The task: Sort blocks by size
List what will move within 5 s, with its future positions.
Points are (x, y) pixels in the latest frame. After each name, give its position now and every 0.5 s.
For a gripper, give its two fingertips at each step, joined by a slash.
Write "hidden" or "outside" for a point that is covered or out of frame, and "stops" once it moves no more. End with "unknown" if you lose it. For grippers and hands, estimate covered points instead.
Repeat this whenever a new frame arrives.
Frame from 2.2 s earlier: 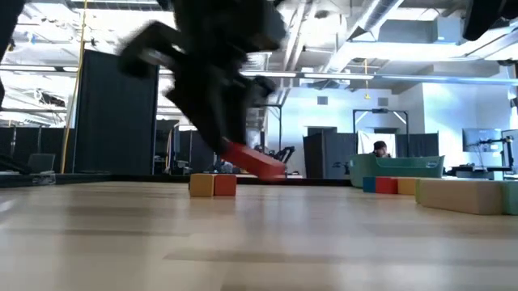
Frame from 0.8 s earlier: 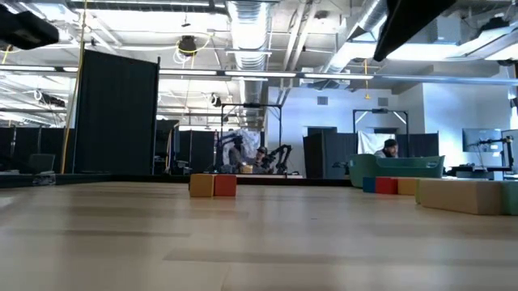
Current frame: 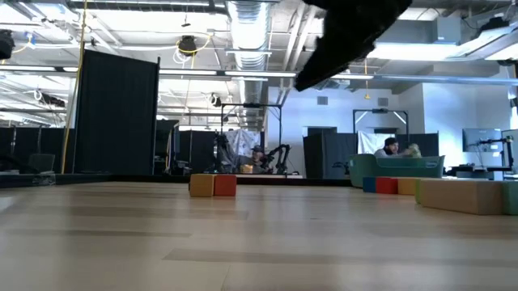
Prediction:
thick red rectangular block: (225, 185) (225, 185) (225, 185) (224, 185) (251, 186) (265, 187) (265, 187) (265, 187) (265, 187) (284, 174) (324, 146)
robot's right gripper: (296, 85)/(295, 90) (239, 116)/(239, 116) (221, 156)/(223, 148) (221, 169)/(223, 167) (252, 179)/(247, 177) (278, 150)/(272, 153) (243, 142)/(266, 158) (246, 160)/(274, 172) (255, 194)/(283, 199) (268, 202)/(287, 202) (292, 196)/(300, 195)

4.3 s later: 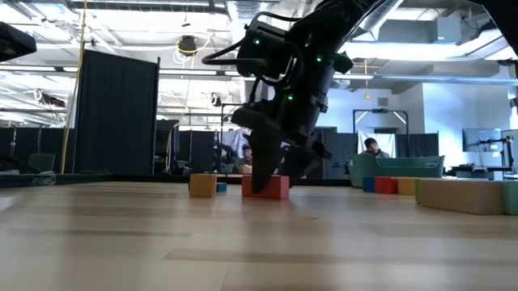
thick red rectangular block: (265, 187) (305, 159) (345, 131) (451, 46) hidden hidden hidden hidden hidden hidden hidden
long orange block: (202, 185) (202, 185) (202, 185) (202, 185) (202, 185) (202, 185) (202, 185) (200, 185) (198, 185) (200, 185) (213, 180)
robot's left gripper: outside outside (37, 96)/outside (123, 86)/(80, 81) (185, 134)/(159, 142) (210, 171)/(182, 182) (212, 176)/(193, 183) (209, 180)/(190, 185) (208, 180)/(188, 185) (206, 182)/(191, 185) (222, 178)/(207, 181)
robot's right gripper: (262, 200)/(286, 202) (275, 204)/(285, 203) (328, 165)/(332, 166) (481, 53)/(458, 72) outside outside outside outside outside outside outside

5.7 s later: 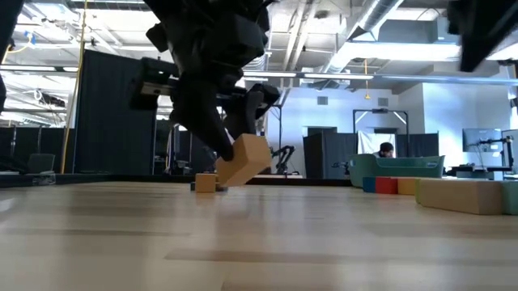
long orange block: (243, 160) (244, 192) (240, 193) (232, 193) (223, 192) (246, 164) (291, 120) (387, 57) (490, 3) hidden hidden
robot's left gripper: (253, 157)/(231, 159) (259, 152)/(233, 158) (194, 125)/(173, 127) (153, 121)/(135, 122) (145, 128)/(127, 129) (145, 127)/(127, 128) (154, 123)/(136, 123) (162, 141)/(144, 143) (181, 136)/(165, 138) (201, 159)/(188, 164) (217, 164)/(210, 171)
robot's right gripper: (484, 35)/(468, 71) (403, 41)/(400, 73) (313, 148)/(319, 158) (243, 164)/(265, 175) (201, 170)/(233, 181) (215, 208)/(240, 204) (272, 182)/(284, 177) (391, 57)/(393, 65) outside outside outside

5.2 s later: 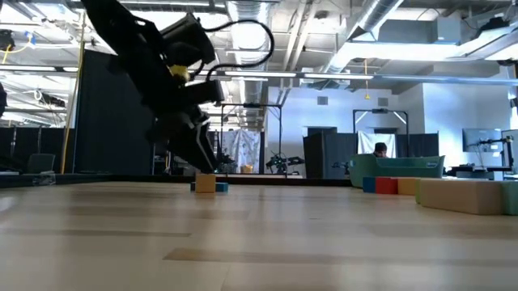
small orange cube: (206, 183) (206, 183) (209, 180) (214, 175) (211, 176) (209, 184) (206, 186) (206, 186) (206, 186) (213, 180) (252, 151)
robot's left gripper: (216, 166)/(211, 173) (206, 185)/(202, 191) (212, 185)/(208, 187) (219, 180)/(212, 181) (217, 180)/(208, 181) (217, 181)/(206, 182) (215, 148)/(202, 146) (171, 106)/(160, 102) (146, 126)/(133, 123) stops
robot's right gripper: outside outside outside outside (386, 53)/(388, 63) (338, 113)/(348, 116) (271, 126)/(285, 132) (226, 158)/(242, 159) (205, 176)/(221, 173) (193, 193)/(209, 189) (205, 191)/(215, 188)

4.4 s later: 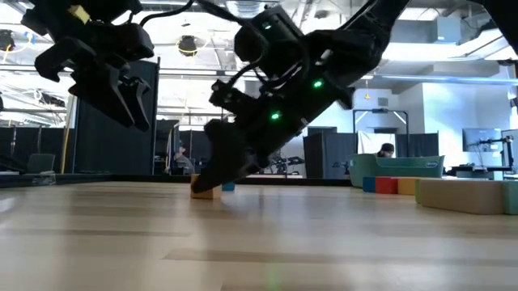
small orange cube: (206, 186) (245, 157) (283, 128) (331, 109) (366, 123) (385, 148) hidden hidden hidden hidden hidden
robot's left gripper: (147, 129)/(133, 126) (148, 128)/(134, 126) (153, 123)/(139, 120) (157, 124)/(142, 120) (156, 113)/(137, 107) (160, 108)/(142, 101) (161, 126)/(144, 121) (165, 123)/(147, 119) (167, 121)/(149, 117) stops
robot's right gripper: (193, 190)/(210, 186) (201, 194)/(211, 190) (251, 145)/(261, 143) (324, 111)/(333, 109) (370, 136)/(380, 133) (373, 154)/(385, 153) (365, 155)/(382, 153) (342, 141)/(357, 140) (292, 105)/(307, 111) (249, 135)/(266, 141) (220, 167)/(238, 169)

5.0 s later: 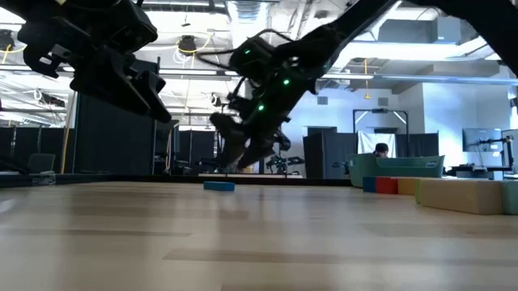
flat blue block: (219, 186) (219, 186) (212, 183) (208, 181) (208, 181) (224, 169) (219, 158) (208, 148) (184, 133) (180, 132) (131, 111)
robot's left gripper: (168, 119)/(149, 114) (168, 118)/(150, 113) (168, 119)/(150, 113) (168, 119)/(150, 113) (167, 120)/(149, 115) (165, 122)/(147, 117) (133, 131)/(104, 123) (121, 136)/(88, 134) (144, 112)/(113, 112) (128, 134)/(101, 133) (121, 137)/(98, 139)
robot's right gripper: (220, 167)/(238, 169) (214, 174)/(232, 175) (214, 196)/(231, 193) (218, 195)/(224, 194) (222, 198)/(227, 196) (236, 179)/(241, 177) (246, 163)/(251, 161) (234, 161)/(238, 160) (197, 143)/(203, 145) (193, 141)/(199, 144) (159, 138)/(166, 143)

